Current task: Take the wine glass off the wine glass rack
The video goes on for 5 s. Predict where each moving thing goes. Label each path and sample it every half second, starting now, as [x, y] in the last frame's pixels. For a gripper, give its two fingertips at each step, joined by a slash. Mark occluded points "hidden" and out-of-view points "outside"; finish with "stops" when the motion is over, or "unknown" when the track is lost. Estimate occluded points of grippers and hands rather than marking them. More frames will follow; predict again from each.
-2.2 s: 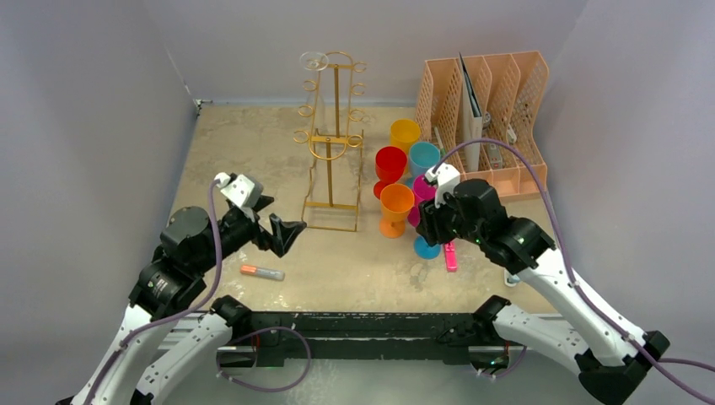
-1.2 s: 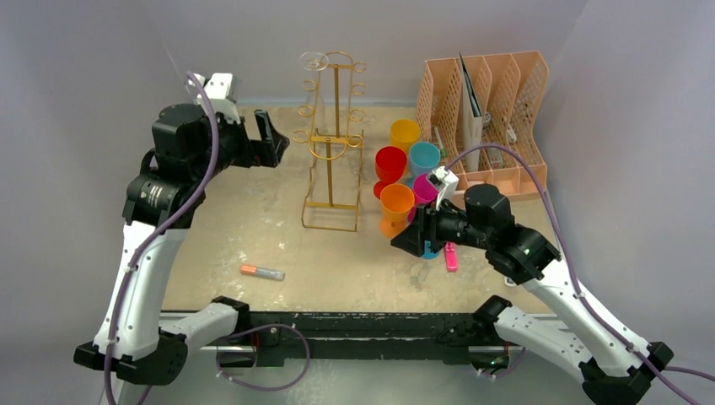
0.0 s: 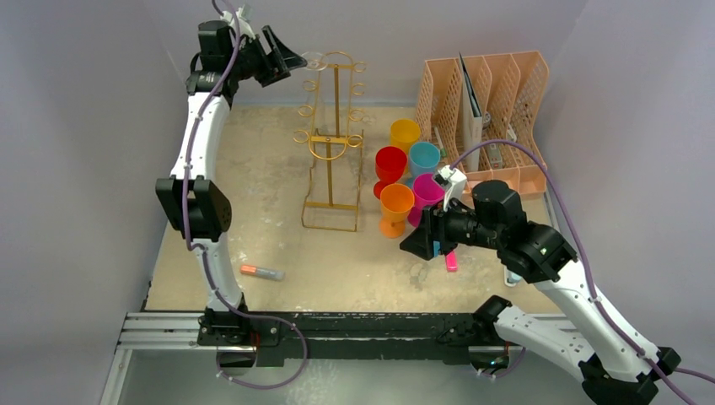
robot's left gripper: [291, 71]/[305, 61] [303, 61]/[309, 55] [307, 58]/[310, 55] [311, 58]/[313, 57] [311, 60]/[314, 57] [312, 61]/[313, 59] [311, 60]/[312, 58] [311, 58]/[312, 56] [305, 59]/[307, 56] [300, 59]/[301, 57] [296, 62]/[297, 59]

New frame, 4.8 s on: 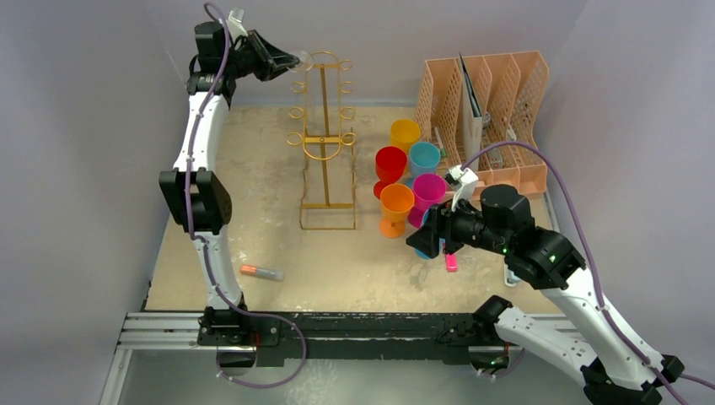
clear wine glass: [304, 86] [303, 87] [298, 86] [285, 83] [253, 85] [241, 121] [246, 180] [276, 217] [309, 242] [342, 232] [351, 232]
robot's left gripper: [296, 61]/[298, 59] [294, 63]/[296, 60] [291, 59]/[292, 58] [280, 53]/[281, 51] [257, 54]/[257, 53] [227, 86]/[228, 85] [241, 169]/[243, 168] [278, 205]/[280, 206] [312, 239]/[312, 240] [344, 229]/[345, 230] [355, 231]/[356, 232]
robot's right gripper: [408, 238]/[424, 229] [408, 238]/[424, 229] [408, 238]/[424, 229] [408, 238]/[424, 229] [410, 238]/[426, 229] [435, 222]/[462, 219] [431, 218]/[459, 219] [416, 221]/[443, 222] [390, 222]/[411, 218] [366, 243]/[375, 236] [360, 237]/[362, 234]

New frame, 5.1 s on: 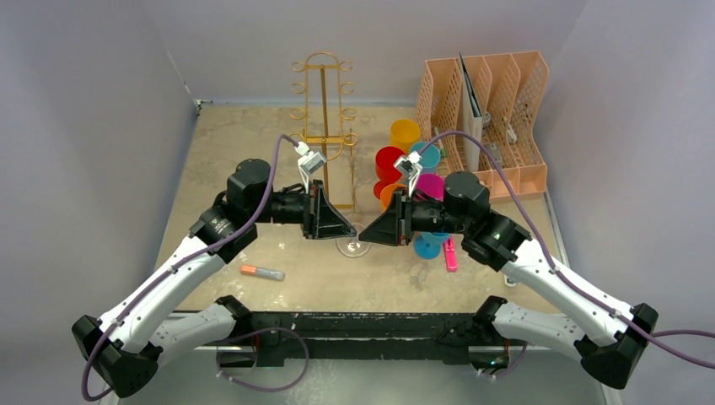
clear wine glass: [353, 233] [354, 231] [355, 228] [353, 232] [347, 246] [352, 245] [357, 243] [362, 244] [367, 246] stops
robot's left gripper: [356, 230]/[356, 231] [353, 232]/[356, 241] [355, 245]/[356, 248] [355, 248]/[355, 249] [333, 277]/[333, 279] [320, 293]/[319, 295] [329, 288]/[329, 291] [328, 293]/[327, 295] [330, 290]/[329, 292] [331, 287]/[329, 289] [336, 266]/[326, 294]
robot's right gripper: [359, 234]/[361, 233] [362, 233]/[362, 233] [362, 232]/[362, 232] [361, 236]/[366, 230] [389, 219]/[407, 211] [385, 208]/[401, 207] [383, 199]/[387, 199] [384, 207]/[383, 207] [388, 215]/[387, 215] [390, 216]/[390, 216] [393, 223]/[392, 223]

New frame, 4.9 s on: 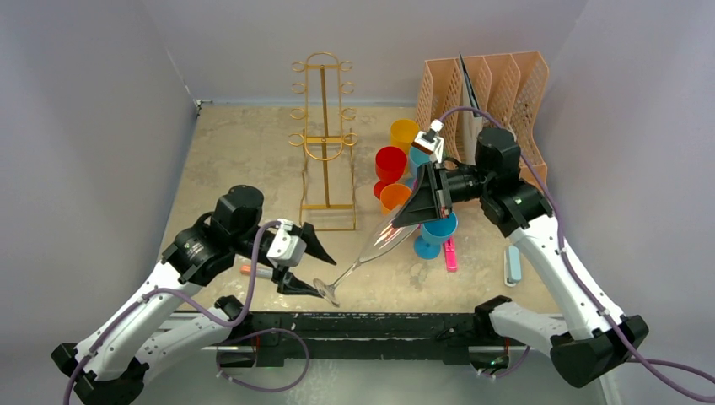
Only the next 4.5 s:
clear wine glass: [371, 248] [378, 253] [392, 266] [400, 246] stops
robot's left gripper: [336, 265]/[325, 294] [335, 258]/[323, 297] [320, 214]/[331, 251] [284, 200]/[312, 224] [274, 204]/[305, 224] [269, 202]/[302, 223] [267, 200]/[300, 222] [266, 199]/[300, 220] [254, 195]/[290, 203] [216, 169]/[251, 156]
robot's right gripper: [393, 223]/[392, 223] [395, 222]/[395, 222] [398, 246]/[400, 245] [394, 239]/[395, 237] [390, 244]/[392, 242] [390, 241]/[394, 237] [387, 239]/[396, 229] [386, 232]/[403, 215] [414, 206]/[443, 192] [451, 166]/[490, 167]

